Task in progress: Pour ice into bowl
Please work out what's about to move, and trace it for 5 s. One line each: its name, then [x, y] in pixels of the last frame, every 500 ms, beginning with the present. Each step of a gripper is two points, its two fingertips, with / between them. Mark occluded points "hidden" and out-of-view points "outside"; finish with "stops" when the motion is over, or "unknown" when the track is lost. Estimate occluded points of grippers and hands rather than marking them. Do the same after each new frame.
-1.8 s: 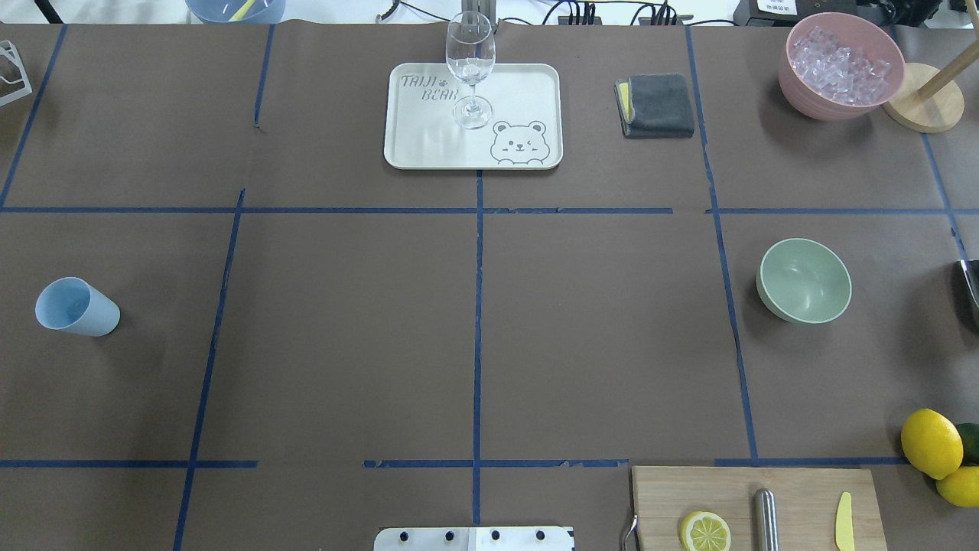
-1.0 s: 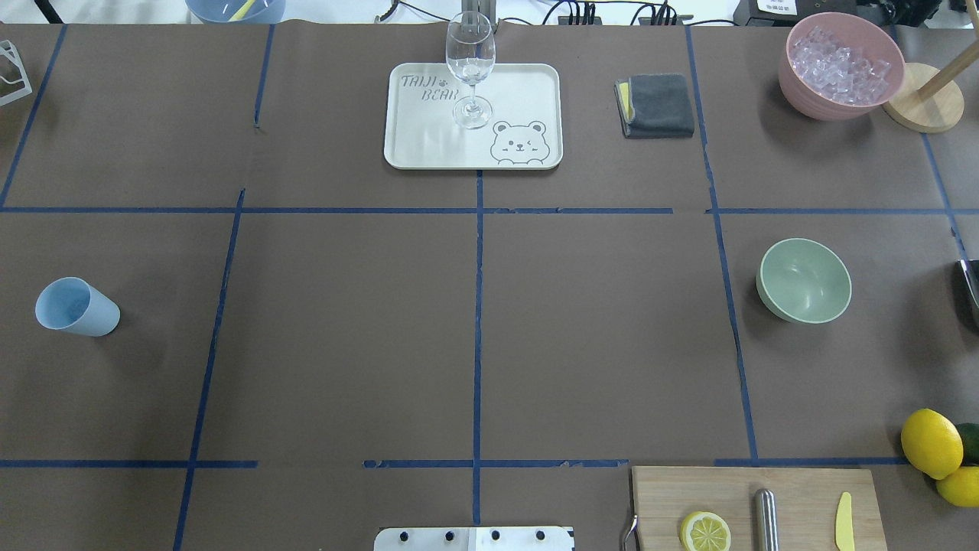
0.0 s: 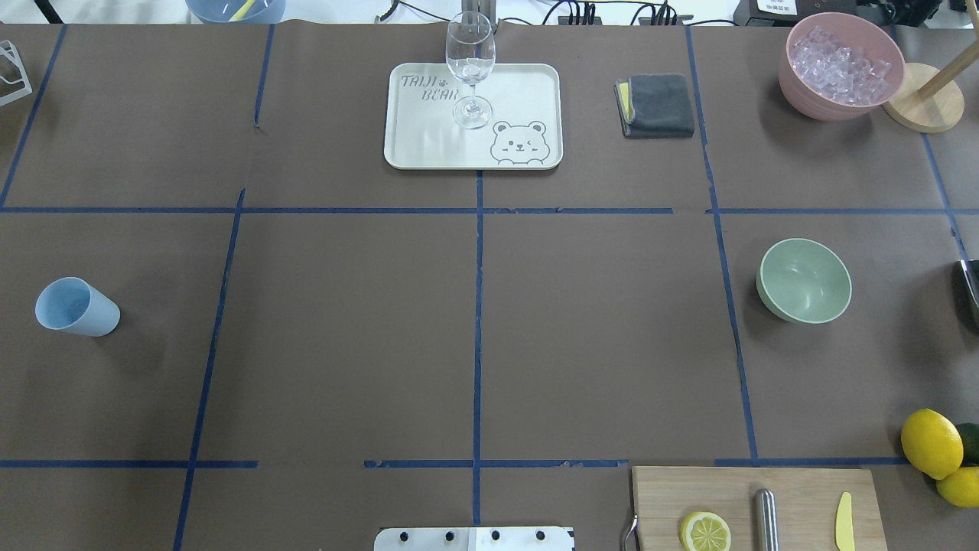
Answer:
green bowl: [803, 280] [803, 280] [803, 280] [803, 280] [803, 280] [795, 277] [736, 272] [614, 266] [466, 285] [402, 304] [401, 310]
robot's right gripper: outside [910, 268]/[963, 262] [821, 261]/[873, 262] [799, 268]/[847, 268] [810, 278]/[845, 278] [831, 285]/[834, 284] [743, 266]/[746, 267] [579, 285]/[582, 286] [463, 303]/[465, 304] [443, 325]/[445, 326] [422, 311]/[456, 325]

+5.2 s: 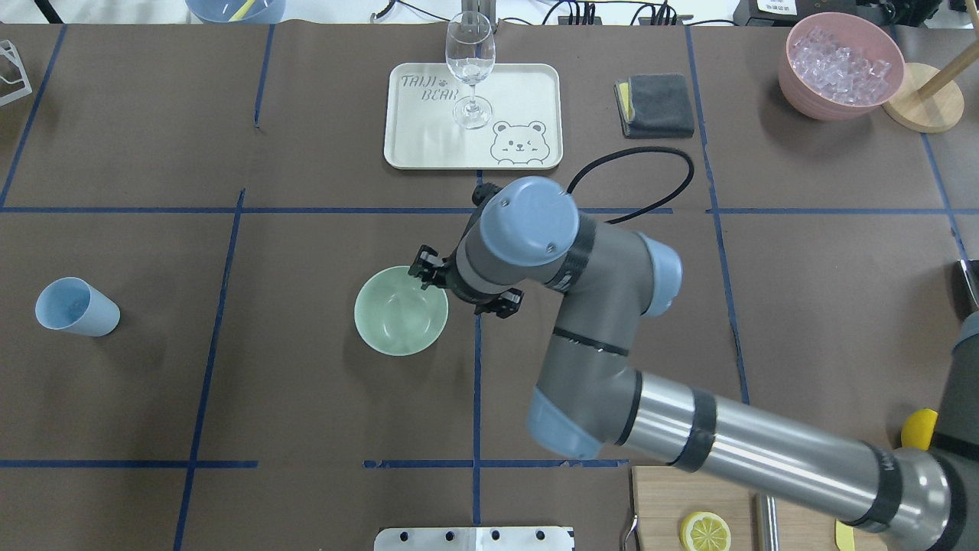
robot's left gripper: outside outside outside/[30, 244] outside/[19, 261] outside outside/[26, 285] outside/[39, 308] [15, 337]/[75, 342] [40, 350]/[99, 353] [48, 346]/[107, 348] [52, 343]/[111, 345]
robot's right gripper: [432, 287]/[476, 308] [564, 232]/[619, 258] [609, 224]/[664, 249] stops

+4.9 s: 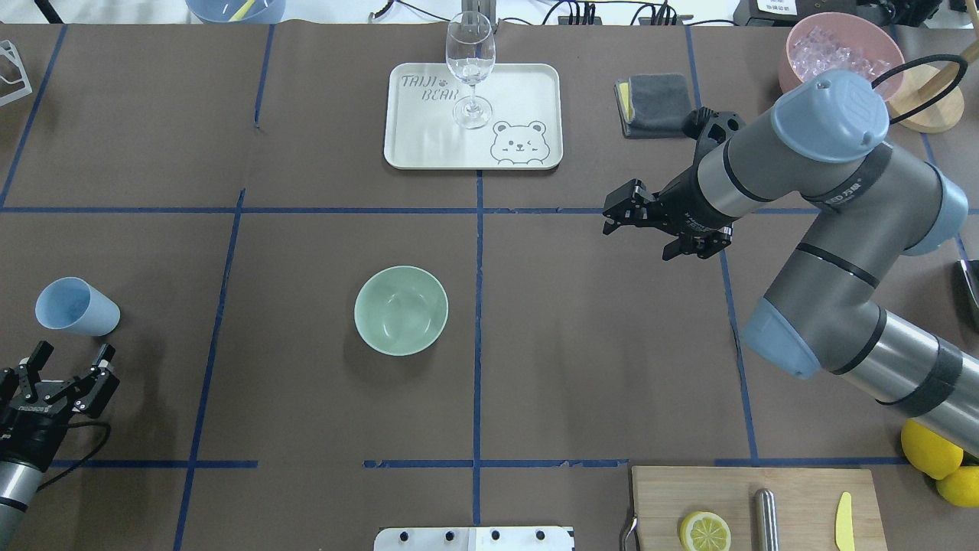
light blue cup: [76, 308] [76, 308] [76, 308] [76, 308] [76, 308] [76, 308] [76, 308] [96, 291] [120, 271] [169, 251] [224, 235]
small batch of ice cubes: hidden hidden hidden hidden hidden hidden hidden hidden hidden [206, 245] [227, 240]
robot's left gripper: [52, 343]/[110, 346] [47, 338]/[106, 339] [47, 332]/[106, 332] [53, 323]/[113, 322] [58, 316]/[117, 315] [64, 310]/[124, 308] [66, 307]/[125, 304] [75, 301]/[122, 299] [91, 273]/[134, 275] [174, 239]/[217, 247] [243, 216]/[287, 227]

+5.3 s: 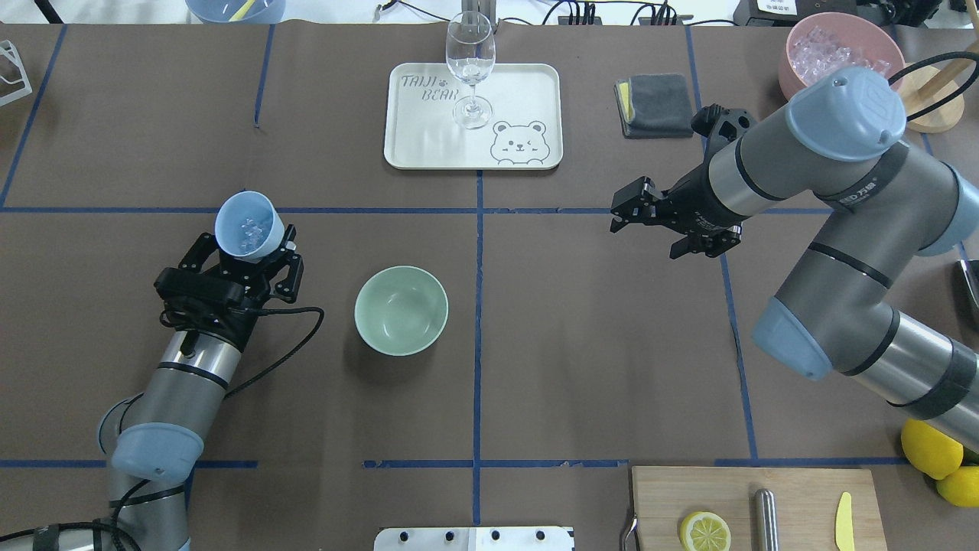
light blue cup: [251, 228] [308, 245] [332, 261] [349, 276] [356, 275] [351, 274] [343, 281] [341, 279] [342, 275] [343, 269] [341, 264]
small batch of ice cubes: [252, 234] [309, 250] [329, 265] [345, 279] hidden hidden [386, 311] [404, 317] stops
robot's left gripper: [270, 210]/[316, 224] [304, 227]/[346, 249] [322, 240]/[355, 270] [332, 245]/[352, 278] [342, 239]/[348, 273] [341, 233]/[337, 263] [347, 245]/[334, 272] [346, 243]/[329, 268] [347, 239]/[331, 264] [336, 230]/[339, 262] [314, 230]/[343, 260]
robot's right gripper: [621, 228]/[676, 252] [624, 229]/[679, 253] [626, 231]/[681, 255] [626, 231]/[680, 255] [629, 229]/[684, 254] [639, 232]/[693, 258] [643, 233]/[697, 261] [643, 233]/[696, 261] [642, 232]/[695, 261] stops

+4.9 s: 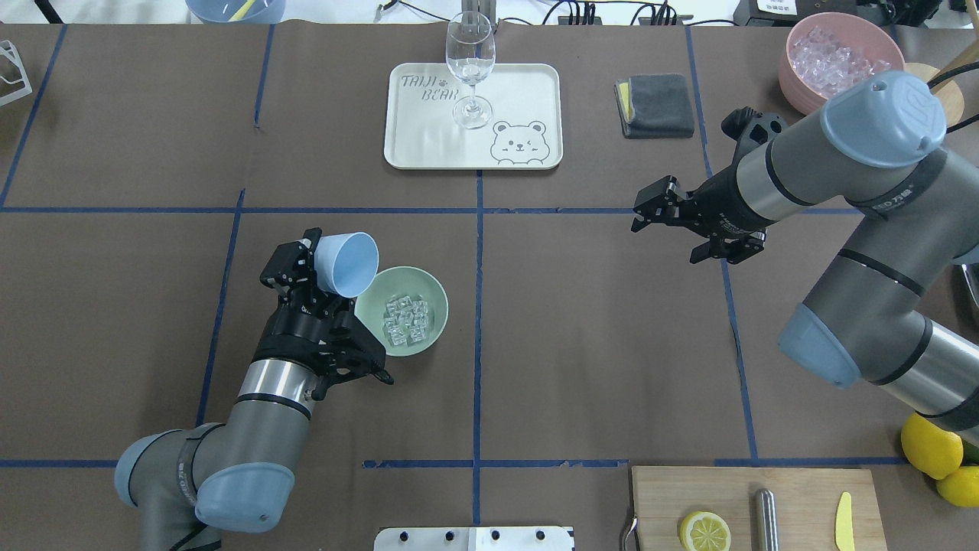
light blue cup: [344, 265] [329, 262] [305, 259] [264, 270] [167, 287] [75, 296] [62, 297] [64, 303] [75, 310] [81, 313] [83, 317]
robot's left gripper: [320, 229]/[344, 261] [295, 235]/[334, 260] [290, 244]/[336, 260] [249, 267]/[295, 273] [171, 281]/[215, 285] [74, 287]/[116, 292] [65, 285]/[109, 291] [73, 295]/[115, 302] [81, 304]/[122, 310] [89, 307]/[128, 313] [88, 308]/[131, 315]

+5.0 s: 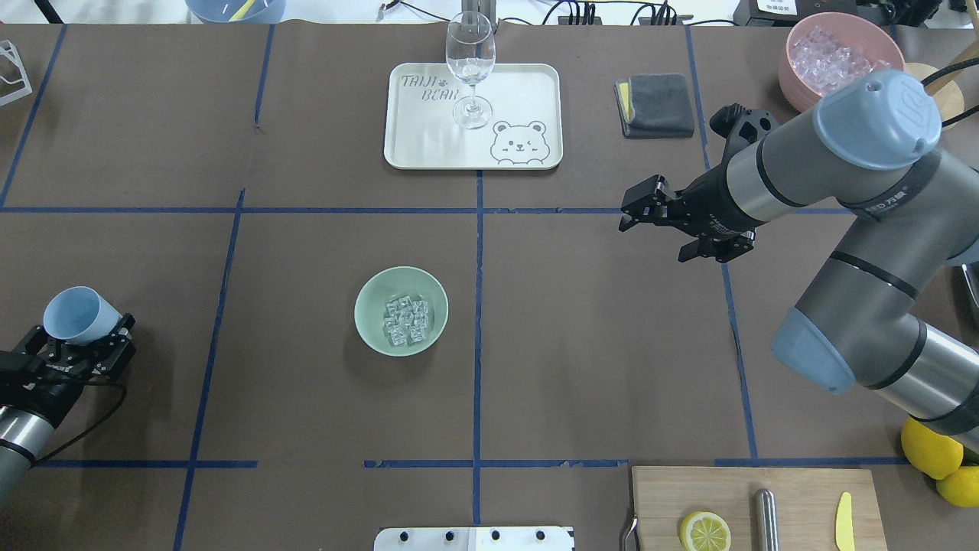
green bowl: [401, 311] [401, 311] [401, 311] [401, 311] [401, 311] [401, 311] [401, 311] [401, 311] [401, 311] [423, 298] [442, 286]
small batch of ice cubes: [405, 320] [405, 320] [405, 320] [405, 320] [405, 320] [405, 320] [405, 320] [405, 320] [405, 320] [423, 308] [439, 297]
robot's left gripper: [86, 309]/[131, 316] [70, 317]/[125, 330] [47, 335]/[100, 354] [20, 367]/[69, 395] outside/[17, 390] outside outside outside outside outside outside
robot's right gripper: [623, 227]/[678, 254] [621, 225]/[676, 253] [621, 225]/[676, 253] [619, 225]/[674, 253] [584, 241]/[640, 266] [502, 293]/[561, 313] [434, 304]/[491, 324] [410, 298]/[464, 318] [418, 316]/[466, 332] [439, 322]/[444, 324] [502, 297]/[505, 298]

